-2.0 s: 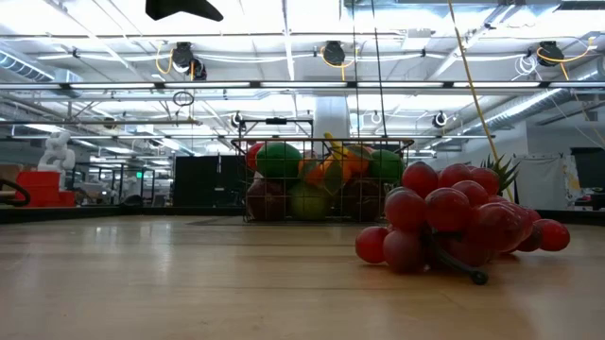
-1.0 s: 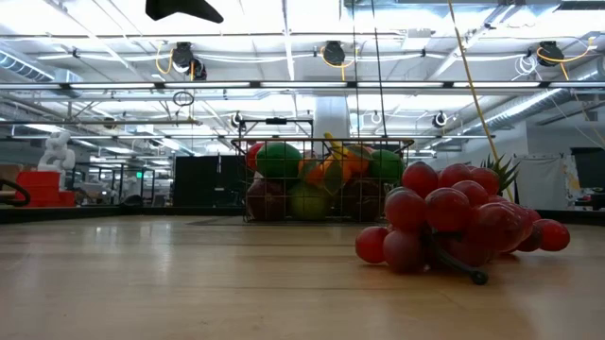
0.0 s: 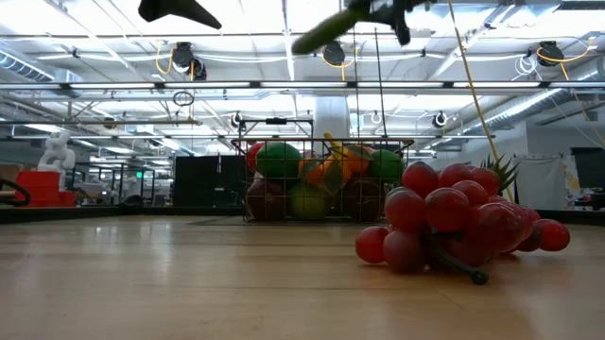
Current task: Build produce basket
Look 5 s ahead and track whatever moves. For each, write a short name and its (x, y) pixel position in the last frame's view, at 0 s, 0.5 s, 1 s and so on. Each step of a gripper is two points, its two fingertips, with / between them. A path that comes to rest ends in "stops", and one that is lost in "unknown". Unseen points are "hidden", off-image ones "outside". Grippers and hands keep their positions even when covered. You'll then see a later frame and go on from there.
green cucumber: (331, 28) (331, 95) (329, 133) (334, 143) (337, 151) (337, 154) (337, 154) (337, 154) (337, 154) hidden hidden
robot's left gripper: (222, 27)/outside (224, 32)/outside (231, 38)/outside (244, 31)/outside (246, 22)/outside (242, 11)/outside outside (327, 23)/outside (444, 143)/outside (399, 232)/(487, 204) (405, 266)/(463, 258)
robot's right gripper: (353, 5)/(356, 18) (341, 82)/(346, 91) (343, 106)/(348, 114) (349, 123)/(357, 132) (359, 111)/(372, 124) (378, 43)/(388, 63) outside/(442, 12) outside/(467, 14) outside outside outside

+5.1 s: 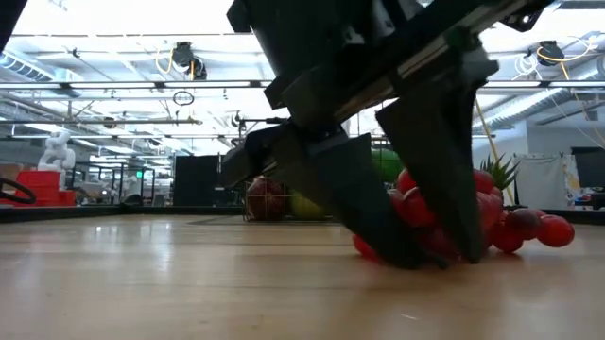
bunch of red grapes: (458, 218) (460, 214) (465, 213) (472, 213) (476, 212) (480, 212) (498, 209) (498, 206) (491, 208) stops
robot's left gripper: (394, 267)/(448, 261) (371, 251)/(412, 252) (360, 248)/(398, 249) (381, 200)/(410, 201) (346, 226)/(367, 234) (376, 233)/(403, 234) (408, 207)/(437, 203) (417, 185)/(439, 178) (406, 152)/(424, 138) (393, 173)/(432, 146) (386, 198)/(424, 175)

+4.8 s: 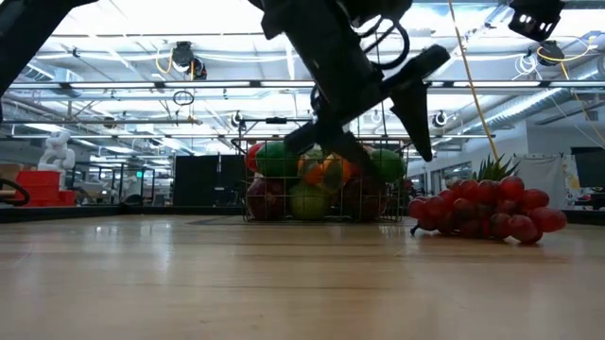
bunch of red grapes: (488, 210) (491, 210) (507, 210) (536, 211) stops
robot's left gripper: (384, 187)/(426, 160) (404, 202)/(434, 181) (422, 207)/(449, 185) (550, 112)/(568, 85) (513, 49)/(528, 29) (463, 58)/(486, 32) (408, 91)/(429, 70) (413, 143)/(431, 134) (442, 194)/(468, 186) (454, 233)/(485, 233) (461, 251)/(491, 253)
robot's right gripper: outside outside outside outside outside outside outside/(502, 17) outside/(497, 30) stops

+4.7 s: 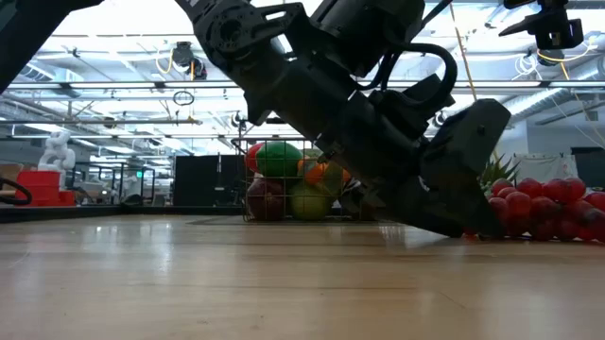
bunch of red grapes: (538, 211) (542, 210) (547, 210) (549, 208) (541, 198) (533, 189) (530, 185) (534, 188) (541, 189) hidden hidden
robot's left gripper: (458, 238)/(493, 237) (463, 261)/(489, 263) (473, 266)/(475, 266) (464, 222)/(464, 222) (473, 162)/(473, 162) (472, 134)/(472, 134) (478, 127)/(478, 127) (478, 126)/(478, 125) (478, 126)/(478, 126) (435, 92)/(456, 72) (375, 75)/(392, 56)
robot's right gripper: outside/(498, 28) outside/(496, 31) (479, 3)/(491, 35) (470, 4)/(479, 38) (474, 31)/(478, 65) (470, 62)/(468, 95) (487, 111)/(477, 132) (471, 109)/(464, 123) (472, 130)/(471, 132) (479, 97)/(479, 97) outside

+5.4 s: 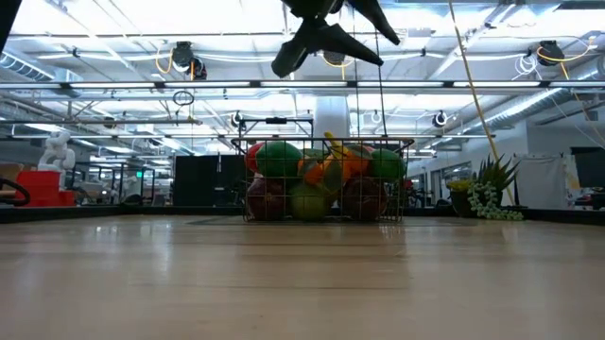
robot's left gripper: (381, 60)/(396, 42) outside outside outside outside outside outside outside outside outside outside

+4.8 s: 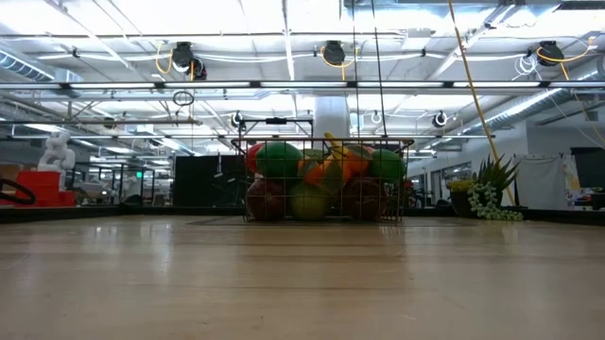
bunch of red grapes: hidden (335, 41) (380, 98) (383, 113) (376, 128) (359, 132) (351, 135) stops
robot's left gripper: outside (171, 2)/outside (170, 4)/outside (171, 3)/outside (172, 3)/outside (172, 3)/outside (175, 0)/outside outside outside outside outside
robot's right gripper: outside (334, 17)/(334, 17) (369, 71)/(370, 71) (377, 85)/(377, 85) (368, 102)/(368, 102) (349, 104)/(349, 104) (335, 103)/(335, 103) (323, 83)/(334, 98) (341, 45)/(352, 67) outside/(400, 26) outside

